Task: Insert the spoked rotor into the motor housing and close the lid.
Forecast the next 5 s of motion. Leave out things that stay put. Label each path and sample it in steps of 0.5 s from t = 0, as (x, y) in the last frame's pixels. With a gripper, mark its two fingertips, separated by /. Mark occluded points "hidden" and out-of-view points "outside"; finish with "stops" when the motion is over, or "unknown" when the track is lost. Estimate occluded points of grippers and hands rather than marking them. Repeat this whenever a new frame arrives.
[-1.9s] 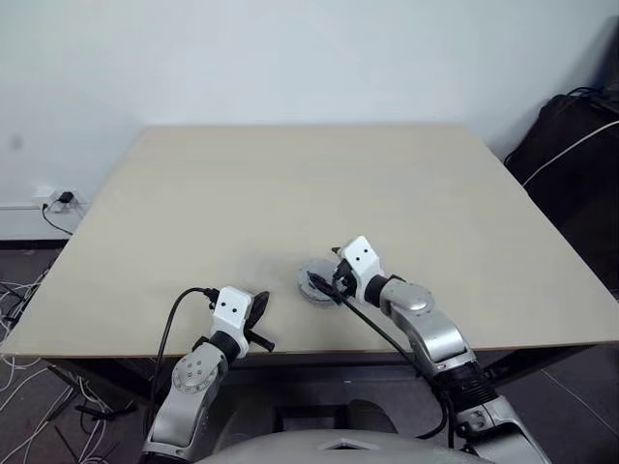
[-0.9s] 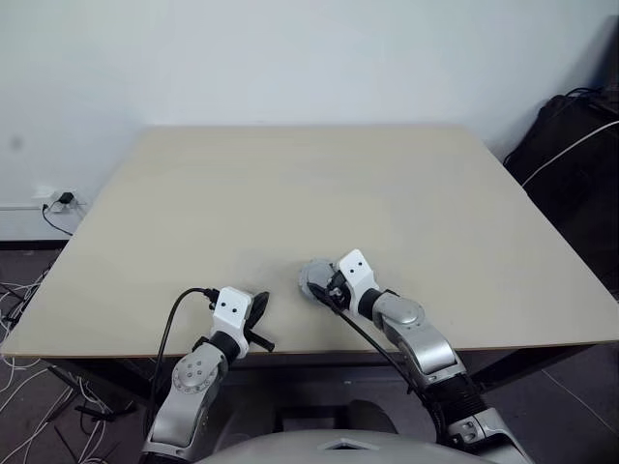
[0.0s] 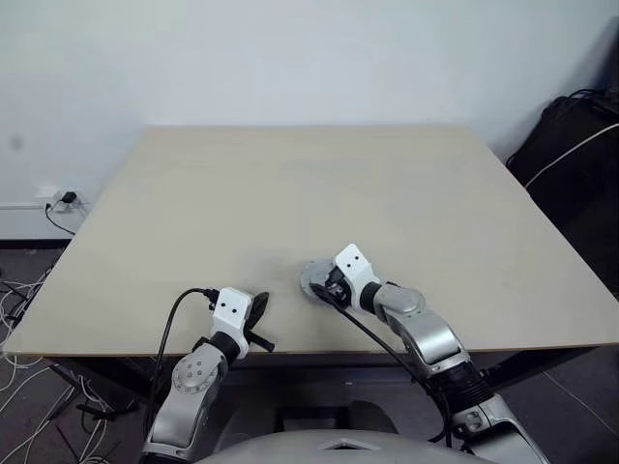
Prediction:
left gripper: (268, 292)/(264, 293) (283, 281)/(279, 282) (298, 271)/(294, 272) (309, 263)/(305, 263) (312, 269)/(308, 269) (315, 273)/(312, 272) (317, 274)/(313, 273) (317, 274)/(313, 274) (314, 273)/(310, 273) stops
right gripper: (309, 283)/(335, 261) (309, 283)/(334, 261) (308, 283)/(334, 262) (308, 284)/(334, 262) (309, 285)/(336, 264) (330, 310)/(357, 289) (333, 296)/(349, 289) (329, 277)/(334, 283) (328, 280)/(333, 286) (328, 283)/(333, 289) (332, 286)/(337, 293)

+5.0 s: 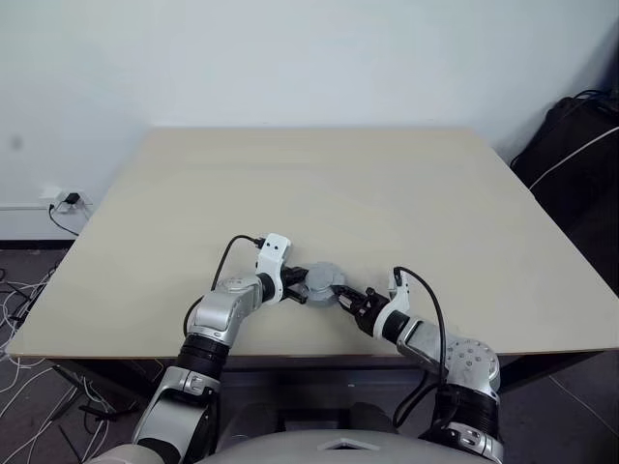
gray round motor housing with lid: (324, 284) (318, 284) (313, 274) (300, 256) (288, 268) (286, 274) (279, 275) (251, 245) stops
left gripper: (309, 271)/(306, 272) (279, 238)/(276, 240) (251, 272)/(249, 276) (280, 256)/(279, 265) (293, 258)/(289, 281) (294, 261)/(287, 286) (286, 263)/(280, 285) (259, 232)/(255, 252) (264, 229)/(259, 250) (268, 226)/(262, 248) (262, 259)/(241, 272)
right gripper: (332, 286)/(337, 293) (328, 288)/(333, 295) (326, 278)/(330, 290) (312, 262)/(315, 273) (304, 274)/(309, 284) (302, 277)/(308, 289) (327, 279)/(359, 273) (339, 289)/(375, 272) (340, 287)/(377, 271) (342, 285)/(379, 270) (339, 289)/(377, 276)

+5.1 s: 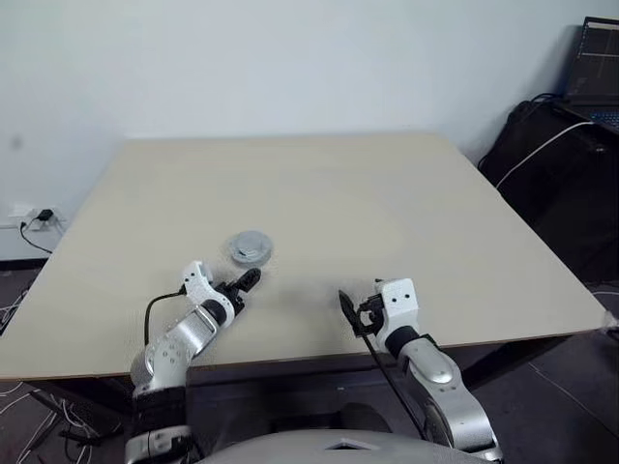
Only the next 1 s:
left gripper: (259, 271)/(233, 280) (239, 272)/(199, 268) (243, 279)/(204, 275)
right gripper: (339, 290)/(376, 278) (372, 278)/(412, 275) (379, 280)/(421, 278)

